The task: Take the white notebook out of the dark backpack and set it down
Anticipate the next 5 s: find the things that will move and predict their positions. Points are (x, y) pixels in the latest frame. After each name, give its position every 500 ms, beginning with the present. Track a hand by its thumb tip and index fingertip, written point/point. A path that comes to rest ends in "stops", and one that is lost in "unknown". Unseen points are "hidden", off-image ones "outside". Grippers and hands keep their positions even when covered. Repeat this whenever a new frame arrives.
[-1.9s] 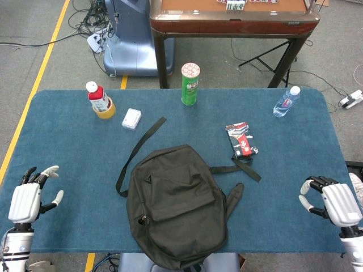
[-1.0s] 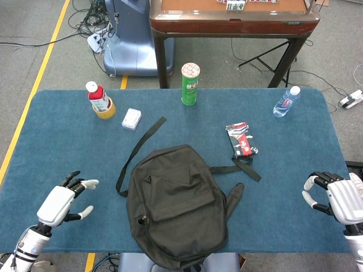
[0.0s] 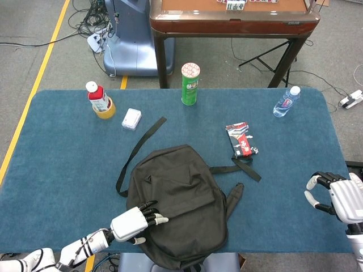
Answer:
dark backpack: (178, 205) (179, 205) (177, 206) (176, 206) (173, 201) (167, 196) stops
white notebook with yellow spine: hidden hidden hidden (181, 197) (176, 191) (171, 186) stops
left robot hand: (145, 240)/(168, 220) (156, 240)/(172, 229) (162, 236)/(171, 234) (159, 205)/(166, 204) (147, 164)/(150, 158) (135, 155)/(139, 146) (135, 159)/(141, 150) (137, 161)/(143, 153) (132, 160)/(139, 151) (131, 160)/(137, 151) (129, 160)/(136, 151)
right robot hand: (305, 192)/(307, 189) (309, 192)/(312, 189) (311, 191)/(314, 188) (291, 198)/(293, 195) (247, 217)/(245, 212) (214, 222)/(210, 217) (200, 217)/(196, 212) (195, 213)/(191, 208) (187, 213)/(180, 205) (183, 212)/(175, 199) (181, 208)/(171, 194)

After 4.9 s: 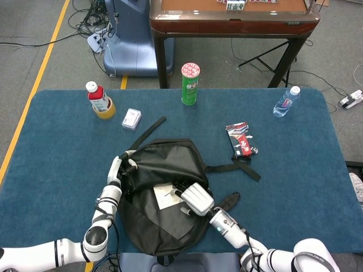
white notebook with yellow spine: (171, 185) (171, 183) (170, 179) (171, 174) (170, 174) (175, 178) (199, 174) (227, 151) (221, 139) (200, 147) (200, 171)
left robot hand: (129, 160)/(136, 151) (126, 159)/(133, 150) (124, 159)/(131, 150) (123, 159)/(130, 150) (122, 159)/(130, 150) (121, 159)/(132, 151) (123, 164)/(134, 156) (124, 165)/(135, 155) (128, 162)/(136, 149) (119, 157)/(127, 140) (117, 158)/(122, 145)
right robot hand: (181, 209)/(172, 194) (180, 204)/(169, 190) (177, 199)/(169, 187) (176, 190)/(174, 181) (177, 189)/(176, 181) (188, 186)/(187, 180) (217, 168)/(215, 163) (237, 146)/(237, 140) (225, 135)/(225, 130) (202, 144)/(199, 137) (210, 151)/(205, 125)

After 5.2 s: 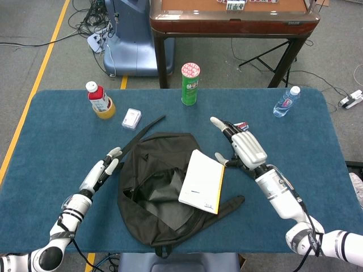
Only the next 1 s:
white notebook with yellow spine: (202, 182) (211, 189) (213, 190)
left robot hand: (117, 159)/(120, 148) (127, 176)/(133, 171) (109, 170)/(117, 164)
right robot hand: (216, 154)/(211, 118) (247, 154)/(244, 118) (271, 161)/(269, 126)

